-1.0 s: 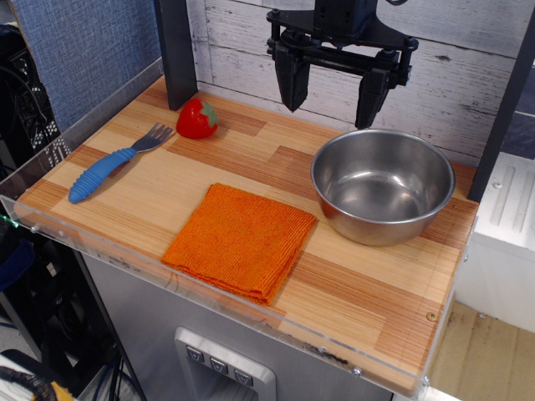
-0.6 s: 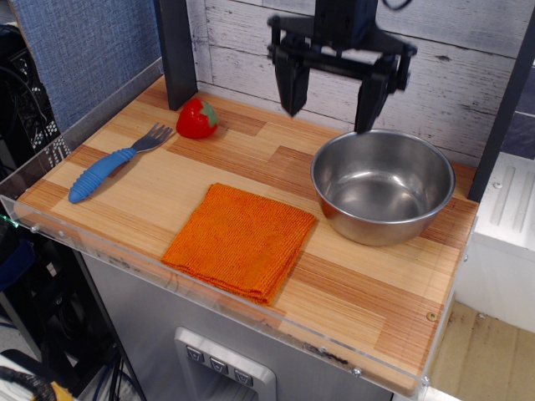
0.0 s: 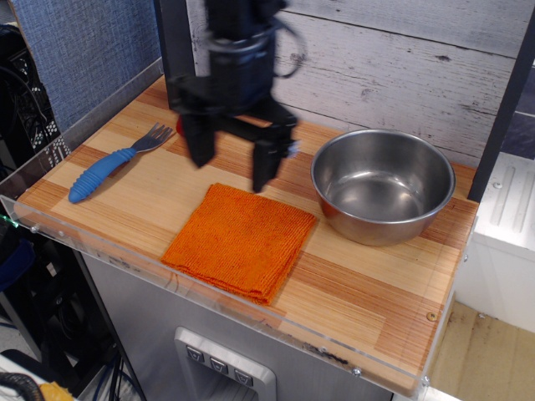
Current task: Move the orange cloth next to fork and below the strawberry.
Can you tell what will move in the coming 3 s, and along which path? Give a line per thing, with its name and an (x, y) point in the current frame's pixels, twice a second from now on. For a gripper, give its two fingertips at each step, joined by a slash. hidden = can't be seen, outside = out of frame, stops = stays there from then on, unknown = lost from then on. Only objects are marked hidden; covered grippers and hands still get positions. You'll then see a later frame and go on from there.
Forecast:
orange cloth: (240, 241) (240, 241) (241, 241) (228, 228) (158, 187) (137, 186) (136, 193)
blue-handled fork: (116, 164) (116, 164) (116, 164) (116, 164) (101, 160) (85, 158) (84, 159)
black robot gripper: (201, 165)/(258, 191) (173, 213)/(230, 236) (190, 233)/(241, 256) (180, 216)/(228, 241) (110, 186)/(158, 201) (98, 159)/(147, 169) (103, 131)/(157, 140)

